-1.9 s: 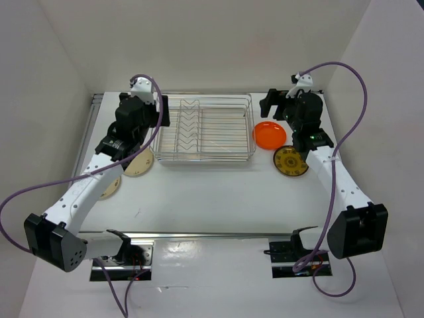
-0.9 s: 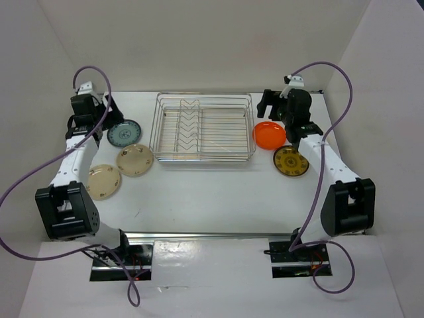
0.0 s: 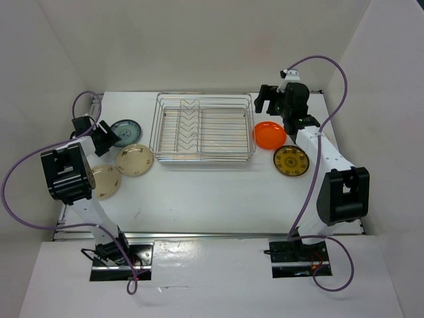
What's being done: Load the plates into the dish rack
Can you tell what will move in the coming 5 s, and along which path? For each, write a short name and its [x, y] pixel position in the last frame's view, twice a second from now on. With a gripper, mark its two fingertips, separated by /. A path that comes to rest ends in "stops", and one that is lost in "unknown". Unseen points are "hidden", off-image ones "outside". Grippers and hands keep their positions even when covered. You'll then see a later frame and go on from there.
blue patterned plate: [124, 133] [124, 133] [127, 128] [124, 106] [151, 64] [183, 79] [187, 85] [188, 101] [189, 106] stops
robot's left gripper: [109, 148]/[120, 139] [110, 142]/[116, 134] [115, 137]/[115, 137] [110, 111]/[110, 111] [131, 48]/[131, 48] [172, 66]/[172, 66] [176, 75]/[176, 75] [178, 93]/[178, 93] [168, 87]/[178, 103] [154, 62]/[167, 80] [146, 70]/[160, 85]
robot's right gripper: [256, 101]/[276, 101] [253, 100]/[273, 99] [249, 99]/[269, 99] [248, 100]/[267, 100] [254, 97]/[274, 98] [258, 94]/[279, 95] [258, 97]/[278, 99] [269, 98]/[290, 102] [278, 116]/[294, 120] [273, 127]/[285, 130] [273, 131]/[285, 135]

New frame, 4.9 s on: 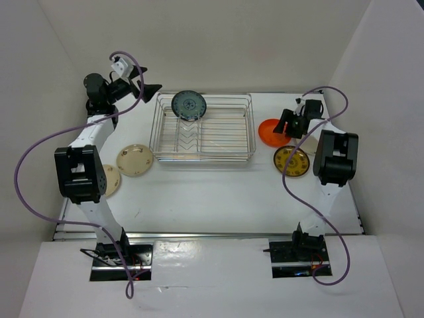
orange plate: [275, 133] [275, 133] [275, 133] [271, 130] [275, 88] [238, 83] [203, 89] [195, 91] [190, 104] [189, 110] [188, 111]
robot's left gripper: [148, 69]/[161, 84] [142, 73]/[156, 87] [132, 81]/[147, 92] [120, 94]/[137, 97] [108, 125]/[125, 120] [116, 141]/[131, 136] [116, 143]/[130, 139] [115, 144]/[130, 139] [111, 145]/[126, 140] [112, 151]/[125, 146] [120, 158]/[129, 155]
robot's right gripper: [274, 131]/[285, 135] [278, 123]/[291, 126] [281, 131]/[293, 135] [285, 130]/[285, 130] [299, 84]/[299, 84] [244, 72]/[244, 72] [214, 80]/[214, 80] [207, 83]/[207, 83] [202, 94]/[202, 94] [194, 107]/[201, 99] [192, 97]/[207, 82]

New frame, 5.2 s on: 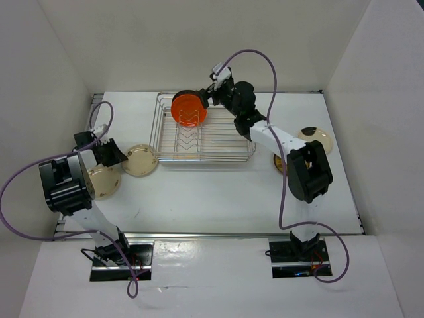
beige floral plate: [140, 160] [133, 147] [129, 116] [155, 95] [175, 96] [187, 99] [188, 109] [188, 116] stops
yellow plate with dark rim: [291, 161] [291, 161] [291, 161] [291, 161] [291, 161] [291, 161] [291, 161] [291, 161] [291, 161] [288, 159] [282, 155]
robot's left gripper: [124, 159]/[127, 158] [122, 153]/[122, 153] [95, 100]/[95, 100] [154, 85]/[154, 85] [171, 82]/[171, 82] [176, 87]/[176, 87] [179, 93]/[179, 93] [173, 95]/[182, 111] [157, 84]/[168, 101] [154, 86]/[166, 103] [149, 89]/[161, 106]
robot's right gripper: [195, 91]/[212, 77] [210, 87]/[231, 78] [258, 75]/[282, 76] [281, 94]/[302, 101] [280, 100]/[301, 106] [284, 105]/[305, 112] [288, 132]/[307, 142] [287, 161]/[303, 176] [285, 174]/[298, 191] [288, 171]/[299, 186] [294, 169]/[295, 170]

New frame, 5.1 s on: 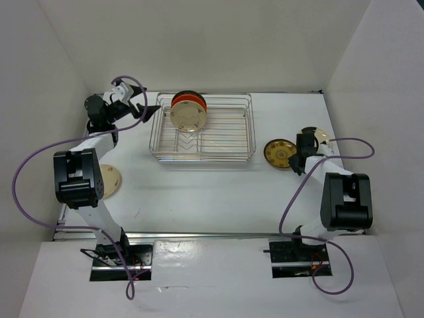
yellow plate with dark rim: [281, 154] [279, 126] [251, 92] [207, 96] [195, 102] [188, 108] [187, 119] stops
beige floral plate: [101, 182] [101, 182] [101, 182] [101, 182] [101, 182] [101, 182] [101, 182] [101, 182] [101, 182] [103, 180] [116, 168]
robot's left gripper: [148, 89]/[160, 105] [142, 87]/[156, 99] [102, 119]/[120, 112] [94, 147]/[111, 132] [96, 161]/[112, 145] [91, 167]/[106, 149] [88, 182]/[99, 161] [99, 199]/[104, 177] [107, 208]/[109, 188] [107, 196]/[107, 187] [109, 183]/[109, 183]
robot's right gripper: [293, 166]/[293, 166] [301, 126]/[301, 126] [272, 73]/[272, 73] [221, 90]/[221, 90] [208, 93]/[208, 93] [200, 99]/[200, 99] [196, 115]/[200, 111] [194, 114]/[208, 101] [203, 108]/[218, 96] [203, 110]/[218, 99] [207, 111]/[223, 101]

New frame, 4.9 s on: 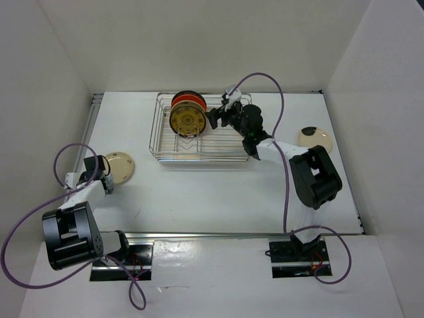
beige floral plate: [115, 168] [105, 136] [126, 110] [169, 110] [185, 110] [186, 110] [188, 116] [189, 123] [187, 127] stops
robot's left gripper: [109, 184]/[109, 184] [90, 150]/[90, 150] [107, 83]/[107, 83] [164, 95]/[164, 95] [176, 94]/[176, 94] [178, 95]/[178, 95] [178, 100]/[178, 100] [178, 112]/[178, 113] [171, 100]/[178, 115] [169, 97]/[178, 113] [165, 96]/[176, 112]
robot's right gripper: [205, 112]/[221, 101] [224, 92]/[243, 88] [267, 89]/[287, 94] [283, 103]/[303, 112] [286, 111]/[305, 120] [288, 115]/[307, 124] [298, 141]/[314, 154] [304, 150]/[319, 166] [306, 150]/[319, 166] [310, 147]/[319, 164] [313, 146]/[317, 156]

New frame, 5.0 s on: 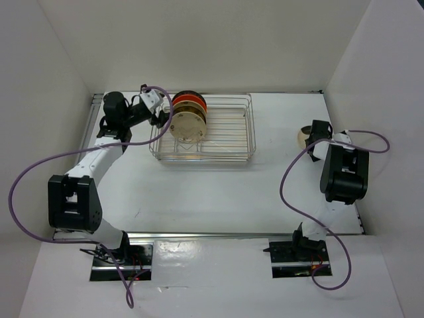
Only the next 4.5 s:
cream plate with dark patch: [315, 140] [302, 131] [286, 96] [246, 76] [196, 107] [185, 113] [184, 119] [186, 133] stops
robot's left gripper: [165, 96]/[176, 112] [161, 90]/[173, 107] [156, 90]/[171, 106] [129, 94]/[148, 97] [124, 107]/[140, 104] [122, 108]/[139, 105] [121, 109]/[137, 105] [120, 112]/[137, 108] [117, 111]/[137, 106] [113, 109]/[136, 107]
robot's right gripper: [313, 146]/[317, 156] [310, 142]/[310, 142] [301, 98]/[301, 98] [264, 69]/[264, 69] [206, 97]/[206, 97] [196, 101]/[196, 101] [195, 109]/[195, 109] [193, 127]/[204, 114] [202, 103]/[222, 90] [258, 85]/[283, 84]

